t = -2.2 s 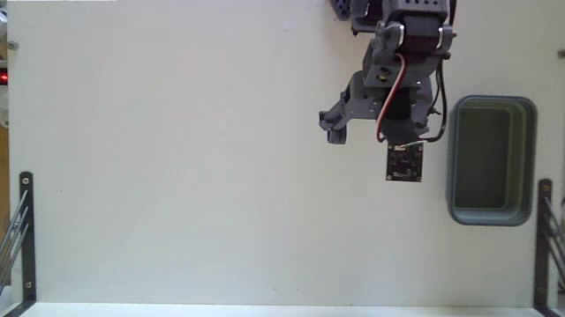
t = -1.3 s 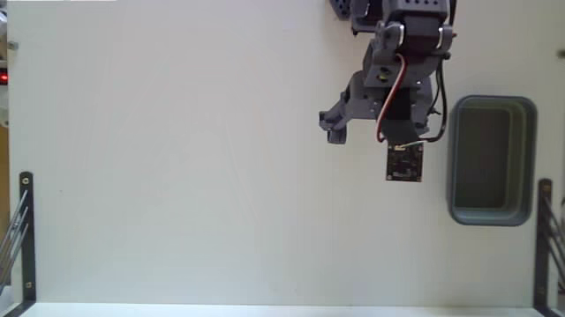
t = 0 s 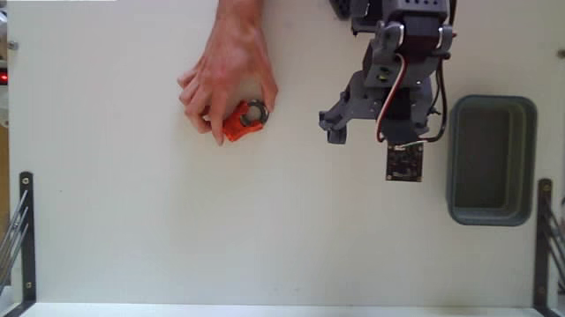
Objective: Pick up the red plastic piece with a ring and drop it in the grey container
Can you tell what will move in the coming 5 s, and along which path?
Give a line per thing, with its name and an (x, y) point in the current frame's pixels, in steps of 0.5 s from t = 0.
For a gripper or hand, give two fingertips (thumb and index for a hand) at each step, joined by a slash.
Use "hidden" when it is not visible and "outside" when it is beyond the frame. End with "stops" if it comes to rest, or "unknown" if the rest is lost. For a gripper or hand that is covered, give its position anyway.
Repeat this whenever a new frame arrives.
human hand: (270, 110)/(220, 144) (274, 60)/(195, 100) outside outside outside outside outside outside outside outside outside

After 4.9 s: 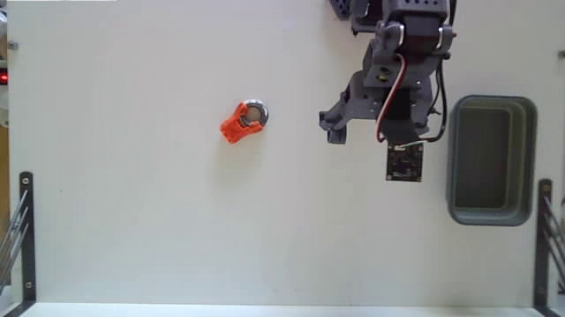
gripper: (383, 131)/(384, 59) (383, 131)/(384, 59) (383, 131)/(384, 59) (383, 131)/(384, 59) (383, 131)/(384, 59) (383, 131)/(384, 59) (378, 131)/(382, 59) (354, 128)/(371, 59) (326, 119)/(357, 56) (309, 111)/(349, 53) (292, 100)/(340, 48)

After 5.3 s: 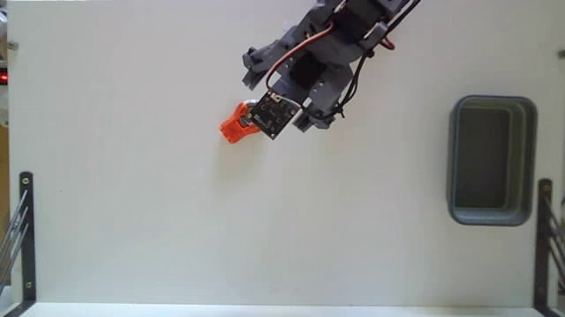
gripper: (290, 98)/(339, 48) (288, 96)/(338, 47) (284, 93)/(336, 46) (284, 93)/(336, 46) (277, 102)/(329, 54) (268, 112)/(321, 63) (261, 120)/(314, 71) (259, 122)/(311, 75) stops

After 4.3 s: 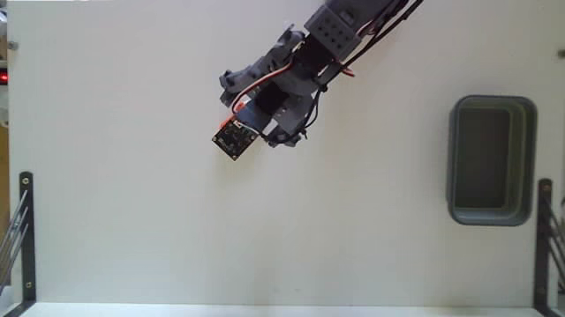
gripper: (260, 121)/(311, 75) (261, 121)/(310, 76) (262, 120)/(310, 76) (260, 121)/(308, 78) (261, 121)/(308, 78) (260, 121)/(308, 78) (260, 121)/(308, 78) (260, 122)/(307, 79) (260, 122)/(307, 80) (260, 123)/(304, 82) (259, 123)/(302, 84)

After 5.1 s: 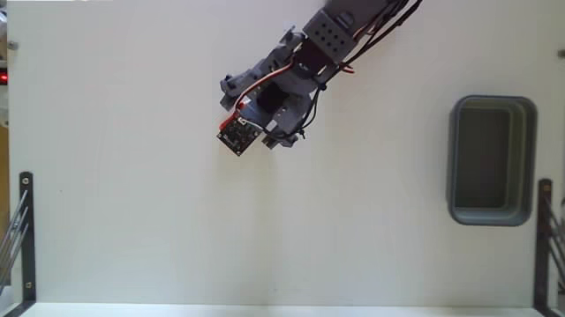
gripper: (259, 123)/(301, 85) (259, 124)/(299, 87) (259, 124)/(296, 90) (258, 124)/(294, 92) (258, 125)/(291, 95) (258, 125)/(288, 97) (258, 125)/(286, 100) (257, 126)/(284, 102) (257, 126)/(282, 103) (258, 125)/(283, 102) (262, 120)/(288, 96)

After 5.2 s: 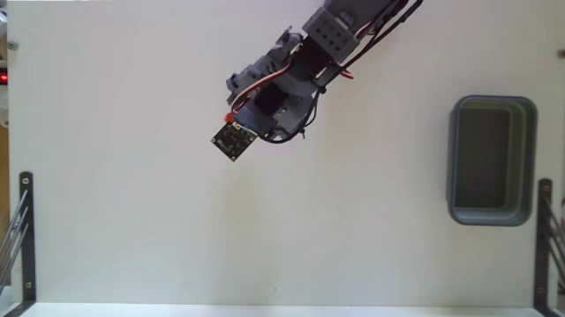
red plastic piece with metal ring: (246, 115) (242, 117) (240, 120) (245, 128) (249, 135) (271, 153) (326, 182) (386, 193) (438, 186) (490, 180) (492, 179)
gripper: (260, 123)/(287, 98) (258, 124)/(286, 98) (255, 126)/(284, 100) (254, 127)/(284, 100) (255, 131)/(285, 103) (284, 157)/(306, 124) (342, 189)/(352, 149) (413, 201)/(407, 159) (481, 189)/(462, 150) (517, 173)/(490, 137) (522, 172)/(495, 136)

